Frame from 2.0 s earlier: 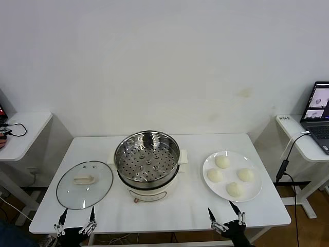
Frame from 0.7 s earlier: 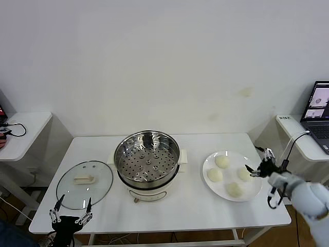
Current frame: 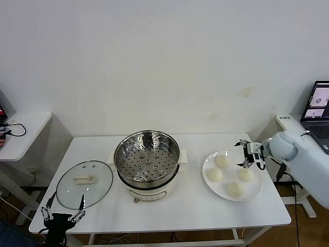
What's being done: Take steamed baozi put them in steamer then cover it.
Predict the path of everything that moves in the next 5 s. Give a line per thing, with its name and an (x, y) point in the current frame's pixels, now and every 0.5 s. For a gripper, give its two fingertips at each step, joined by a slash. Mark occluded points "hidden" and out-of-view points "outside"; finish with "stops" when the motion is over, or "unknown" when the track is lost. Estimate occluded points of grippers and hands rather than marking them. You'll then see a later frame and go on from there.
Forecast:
white baozi: (223, 162) (223, 162) (222, 161) (222, 161) (223, 159) (225, 144) (198, 123) (178, 131) (157, 138) (145, 144) (145, 145)
robot's left gripper: (57, 192)/(83, 195) (50, 190)/(77, 193) (49, 191)/(76, 194) (47, 191)/(75, 194) (47, 191)/(75, 194) (51, 189)/(78, 192) (48, 184)/(76, 188) (45, 180)/(74, 183) (45, 178)/(74, 181) stops
robot's right gripper: (235, 147)/(237, 164) (229, 150)/(233, 166) (223, 153)/(227, 169) (222, 155)/(225, 167) (224, 154)/(227, 165) (222, 136)/(226, 148) (194, 117)/(199, 130) (157, 125)/(166, 137) (143, 136)/(154, 144) (140, 141)/(154, 147) (142, 133)/(158, 141)

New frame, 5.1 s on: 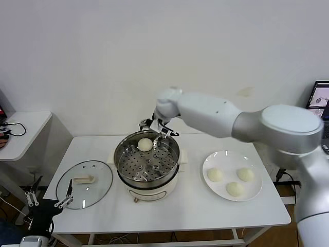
white baozi: (215, 175) (215, 175) (215, 175) (215, 175) (215, 175) (214, 174) (214, 173) (213, 152) (199, 141) (165, 148) (137, 154)
robot's left gripper: (43, 177)/(72, 180) (43, 171)/(73, 175) (46, 170)/(75, 175) (44, 174)/(72, 178) (43, 175)/(71, 178) (43, 175)/(71, 179) (42, 174)/(71, 178) (47, 171)/(75, 175) (46, 168)/(75, 173) (41, 166)/(71, 170) (41, 164)/(71, 168)
robot's right gripper: (144, 129)/(159, 139) (177, 121)/(188, 138) (216, 143)/(222, 161) (221, 159)/(226, 177) (215, 166)/(219, 182) (215, 169)/(218, 180) (217, 168)/(219, 179) (222, 149)/(225, 161) (196, 126)/(198, 140) (152, 137)/(154, 150) (138, 148)/(139, 161)

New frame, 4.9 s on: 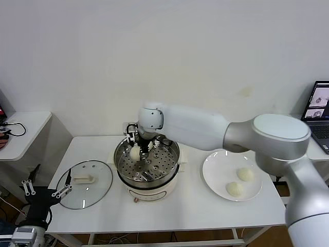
white baozi: (137, 153) (135, 155) (133, 157) stops
white baozi: (235, 189) (235, 189) (235, 189) (235, 189) (235, 189) (235, 189) (235, 189) (235, 189) (234, 188) (234, 183) (229, 162)
robot's left gripper: (41, 165)/(71, 169) (42, 163)/(72, 167) (41, 163)/(71, 168) (39, 163)/(70, 167) (45, 165)/(75, 169) (48, 171)/(77, 175) (48, 174)/(77, 178) (46, 174)/(75, 178) (45, 174)/(74, 178) (44, 173)/(74, 177) (46, 170)/(76, 174)
robot's right gripper: (139, 147)/(141, 160) (135, 151)/(135, 164) (133, 147)/(133, 165) (145, 135)/(150, 153) (192, 134)/(199, 152) (230, 155)/(238, 174) (239, 176)/(247, 194) (237, 180)/(242, 197) (232, 181)/(236, 195) (234, 180)/(237, 192) (230, 156)/(233, 168)

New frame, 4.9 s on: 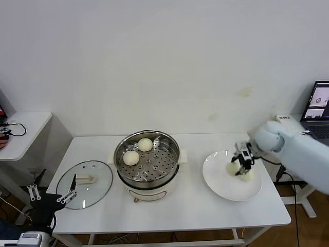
white baozi: (233, 168) (212, 136) (184, 148) (155, 159) (143, 164) (143, 166) (143, 168) stops
robot's left gripper: (46, 170)/(76, 175) (43, 170)/(73, 174) (36, 171)/(67, 175) (32, 171)/(64, 174) (31, 172)/(63, 175) (30, 171)/(62, 174) (30, 168)/(61, 172) (37, 166)/(67, 170) (41, 168)/(71, 173) (38, 170)/(69, 174) (36, 171)/(67, 175)
robot's right gripper: (232, 162)/(236, 174) (211, 130)/(214, 142) (167, 129)/(172, 142) (143, 152)/(152, 162) (137, 163)/(149, 171) (135, 159)/(153, 170) (152, 142)/(167, 156) (204, 138)/(212, 156) (238, 154)/(243, 171) (247, 162)/(252, 180) (246, 165)/(249, 181)

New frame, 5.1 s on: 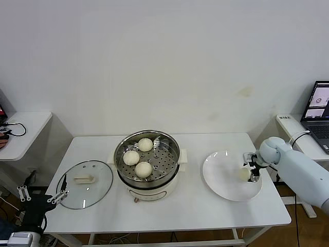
white baozi: (246, 174) (245, 167) (243, 160) (216, 139) (181, 136) (162, 147) (159, 154) stops
robot's left gripper: (36, 171)/(66, 175) (36, 171)/(67, 175) (39, 168)/(69, 173) (42, 167)/(72, 172) (39, 168)/(69, 172) (38, 167)/(69, 171) (37, 166)/(67, 170) (37, 167)/(67, 171) (36, 166)/(67, 170) (41, 166)/(70, 170) (40, 167)/(68, 172)
robot's right gripper: (246, 166)/(249, 181) (246, 169)/(249, 180) (246, 159)/(248, 171) (221, 131)/(222, 143) (179, 128)/(180, 141) (161, 145)/(162, 157) (161, 149)/(161, 161) (162, 146)/(163, 162) (168, 135)/(167, 153) (174, 123)/(164, 140) (208, 123)/(189, 133)

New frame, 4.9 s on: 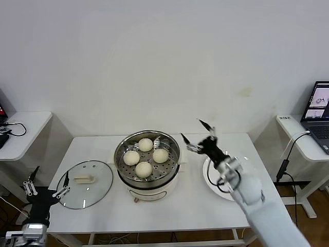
glass lid with cream handle: (85, 185) (85, 185) (85, 185) (85, 185) (85, 185) (85, 185) (85, 185) (85, 185) (80, 183) (67, 179) (58, 171)
robot's left gripper: (40, 167)/(69, 171) (43, 169)/(62, 180) (61, 174)/(67, 187) (75, 171)/(77, 183) (80, 168)/(81, 180) (79, 165)/(80, 177) (80, 162)/(82, 174) (83, 162)/(83, 173) (81, 168)/(82, 171) (74, 165)/(75, 166) (51, 155)/(52, 156)
robot's right gripper: (197, 119)/(180, 131) (247, 154)/(225, 157) (273, 181)/(250, 180) (282, 192)/(257, 189) (284, 197)/(259, 194) (282, 199)/(257, 196) (281, 201)/(256, 198) (280, 201)/(255, 198) (278, 200)/(254, 197) (273, 197)/(249, 196) (266, 191)/(243, 192)

